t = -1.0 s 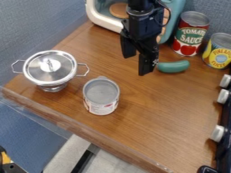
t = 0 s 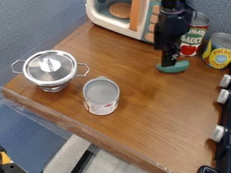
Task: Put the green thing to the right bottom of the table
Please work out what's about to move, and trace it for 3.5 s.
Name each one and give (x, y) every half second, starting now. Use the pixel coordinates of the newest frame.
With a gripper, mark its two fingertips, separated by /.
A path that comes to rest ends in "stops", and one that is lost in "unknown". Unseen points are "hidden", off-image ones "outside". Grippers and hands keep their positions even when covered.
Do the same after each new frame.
green toy cucumber: (173, 66) (173, 66) (173, 66) (169, 63) (157, 72) (155, 117) (156, 127) (158, 128)
black robot gripper: (160, 49)/(168, 66) (165, 57)/(172, 72) (167, 65)/(172, 75) (163, 63)/(169, 73) (147, 73)/(159, 85) (143, 119)/(156, 131) (143, 127)/(160, 146) (143, 126)/(165, 151)

